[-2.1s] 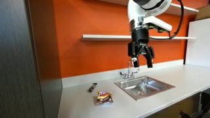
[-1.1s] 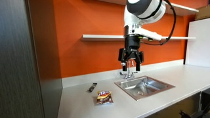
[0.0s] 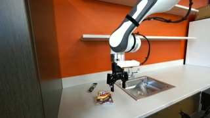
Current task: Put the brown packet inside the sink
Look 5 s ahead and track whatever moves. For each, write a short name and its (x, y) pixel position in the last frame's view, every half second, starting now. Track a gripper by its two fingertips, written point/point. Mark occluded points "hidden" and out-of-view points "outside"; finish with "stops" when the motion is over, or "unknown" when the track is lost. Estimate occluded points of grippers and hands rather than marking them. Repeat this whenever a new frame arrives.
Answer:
brown Fritos chip packet: (105, 98) (105, 98) (105, 98) (105, 98) (105, 97) (105, 97) (105, 97) (105, 97) (105, 96) (104, 93) (104, 88)
gripper: (123, 88)/(113, 91) (116, 92)/(106, 96) (111, 94)/(102, 97) (110, 94)/(100, 97) (110, 95)/(100, 98) (110, 95)/(101, 98) (108, 96)/(103, 98) (106, 96)/(105, 96) (105, 96)/(105, 96) (104, 93)/(104, 93) (104, 86)/(103, 86)

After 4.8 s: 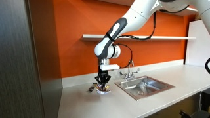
brown Fritos chip packet: (103, 89) (107, 85) (118, 83) (128, 80) (134, 79) (139, 79) (138, 83) (137, 88) (136, 90) (136, 91) (137, 93)
gripper: (103, 89)/(103, 89) (107, 85)/(106, 85) (119, 82)/(118, 82) (129, 80)/(129, 80) (137, 79)/(136, 79) (139, 80)/(139, 80) (138, 82)/(137, 82) (136, 87)/(136, 87) (136, 91)/(135, 91) stops

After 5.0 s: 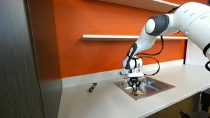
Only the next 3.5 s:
gripper: (136, 91)/(134, 91) (139, 89)/(131, 90) (141, 90)/(132, 90) (143, 89)/(134, 90) (142, 86)/(133, 87) (140, 83)/(132, 85) (139, 82)/(131, 83) (141, 82)/(132, 84)

